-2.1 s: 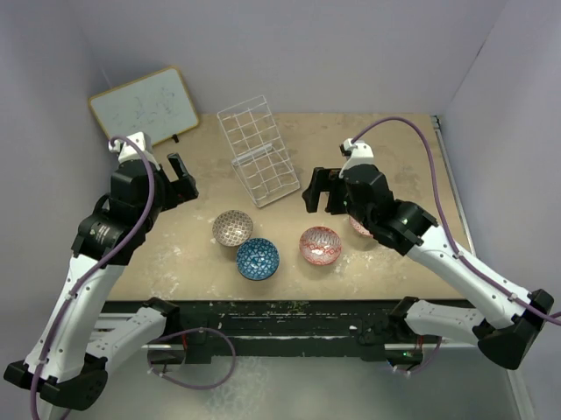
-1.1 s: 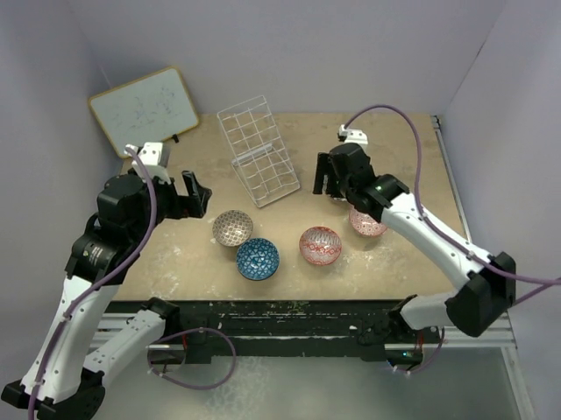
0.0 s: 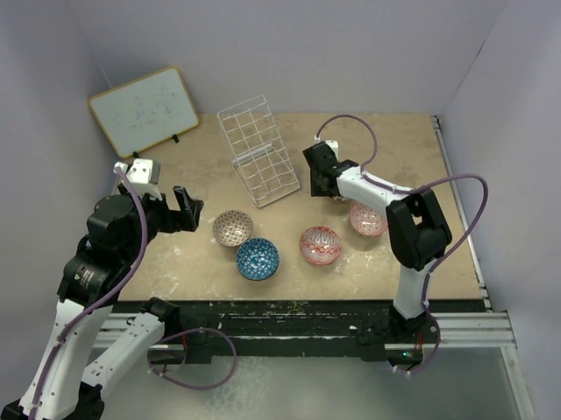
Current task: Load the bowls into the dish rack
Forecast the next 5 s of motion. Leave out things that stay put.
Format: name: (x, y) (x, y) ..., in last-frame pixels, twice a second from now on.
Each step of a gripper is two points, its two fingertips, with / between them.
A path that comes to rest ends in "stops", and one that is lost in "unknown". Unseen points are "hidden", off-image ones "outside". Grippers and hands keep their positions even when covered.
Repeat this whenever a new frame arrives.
white wire dish rack: (259, 151) (259, 151) (259, 151) (259, 151) (259, 151) (259, 151) (259, 151) (257, 151) (256, 151) (256, 148) (260, 139)
pink bowl with white foot: (343, 186) (344, 188) (345, 182) (314, 163) (294, 162) (280, 162) (268, 168) (269, 169) (270, 170) (274, 166) (282, 156)
robot's left gripper: (166, 198)/(201, 202) (165, 198)/(200, 201) (165, 198)/(199, 201) (166, 198)/(201, 201) (167, 198)/(201, 201) (165, 200)/(199, 204) (165, 203)/(199, 208) (163, 205)/(198, 213) (162, 208)/(197, 216) stops
robot's right gripper: (320, 192)/(330, 191) (328, 188)/(329, 188) (325, 178)/(325, 178) (306, 153)/(306, 153) (296, 156)/(296, 156) (275, 157)/(275, 157) (269, 161)/(269, 161) (269, 163)/(269, 163) (271, 163)/(271, 163) (272, 163)/(272, 163) (285, 150)/(285, 150)

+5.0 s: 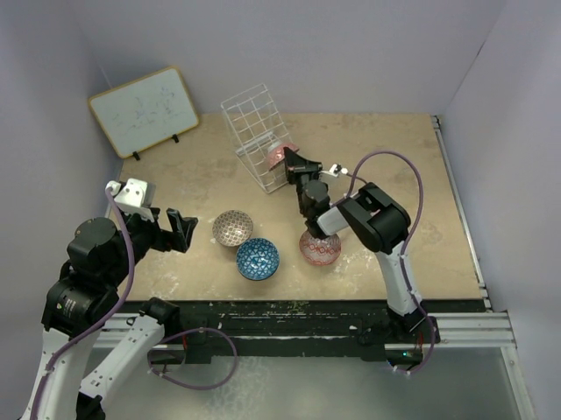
pink bowl with white foot: (282, 155) (289, 149) (287, 149) (287, 149) (286, 150) hidden hidden (345, 176) stops
robot's right gripper: (286, 148)/(286, 148) (292, 143)/(292, 143) (292, 144)/(292, 144) (294, 145)/(294, 145) (298, 149)/(296, 155) (305, 134)/(301, 142) (299, 141)/(297, 151) (302, 132)/(306, 149) (300, 137)/(327, 150) (289, 239)/(313, 233) (299, 261)/(312, 257)

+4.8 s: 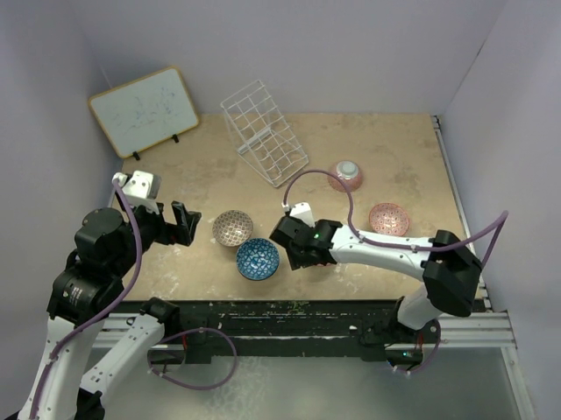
red patterned bowl with grey-white outside: (320, 247) (323, 253) (316, 229) (295, 175) (289, 144) (287, 152) (285, 144) (284, 143) (282, 140) (280, 142) (280, 144)
robot's right gripper: (299, 260)/(316, 254) (304, 258)/(306, 258) (293, 233)/(293, 233) (286, 170)/(286, 170) (286, 141)/(286, 141) (285, 149)/(285, 149) (284, 136)/(284, 136) (283, 136)/(283, 136) (283, 138)/(283, 138) (282, 140)/(282, 140) (286, 147)/(286, 151)

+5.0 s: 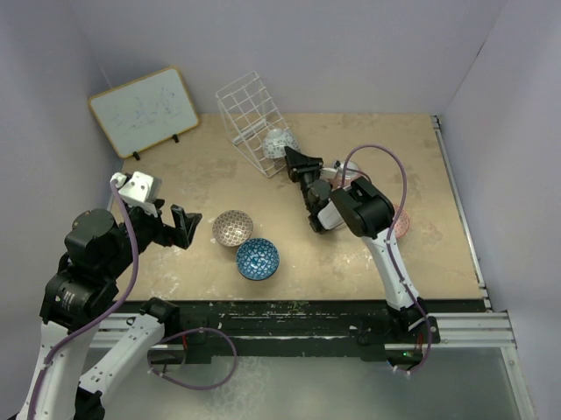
robot's right gripper: (286, 148)/(286, 152) (287, 136)/(286, 143) (283, 133)/(282, 144) (283, 137)/(282, 150) (288, 141)/(288, 155) (293, 151)/(295, 166) (307, 154)/(325, 169) (355, 197)/(378, 210) (368, 213)/(382, 221) (369, 217)/(377, 221) (378, 216)/(378, 216)

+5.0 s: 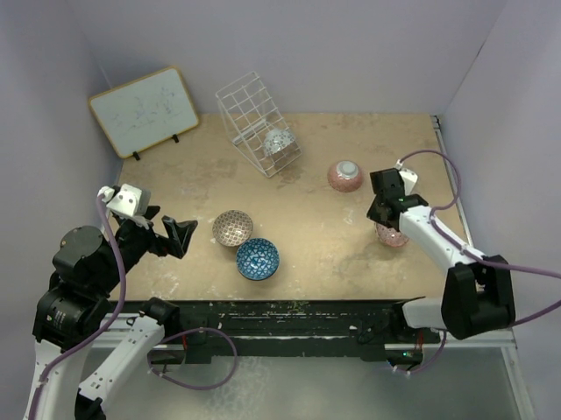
white dotted bowl with pink inside: (394, 228) (360, 190) (308, 141) (268, 117) (268, 122) (267, 129) (266, 130) (269, 128) (271, 130) stops
robot's left gripper: (161, 207)/(196, 220) (161, 206)/(196, 220) (154, 202)/(190, 216) (147, 201)/(184, 214) (145, 202)/(183, 215) (145, 204)/(182, 217) stops
robot's right gripper: (378, 216)/(378, 216) (352, 179)/(352, 179) (308, 137)/(308, 137) (275, 119)/(275, 119) (275, 107)/(275, 107) (272, 126)/(272, 126) (273, 126)/(273, 126) (275, 126)/(275, 126) (275, 124)/(275, 124) (278, 128)/(278, 129) (280, 126)/(279, 131)

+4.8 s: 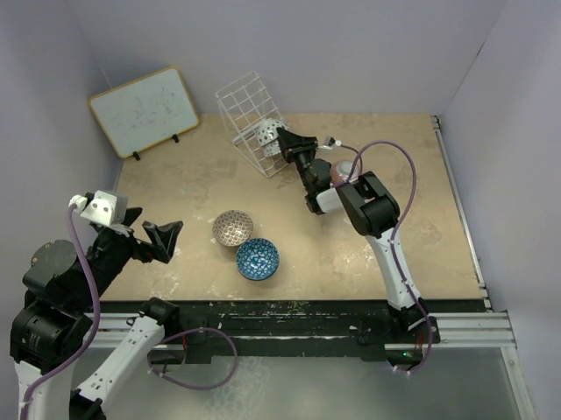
robot's left gripper: (143, 208)/(181, 221) (143, 208)/(181, 221) (142, 209)/(180, 221) (141, 209)/(179, 222) (140, 209)/(178, 222) (140, 209)/(178, 222) (141, 209)/(178, 222) (142, 207)/(180, 219) (144, 203)/(182, 215) (145, 193)/(183, 202) (163, 188)/(199, 193)
robot's right gripper: (278, 128)/(277, 131) (279, 126)/(278, 133) (277, 126)/(277, 135) (276, 129)/(277, 139) (277, 127)/(278, 138) (282, 129)/(283, 140) (289, 129)/(291, 140) (301, 138)/(311, 149) (314, 160)/(329, 167) (310, 164)/(327, 168) (286, 180)/(302, 178)

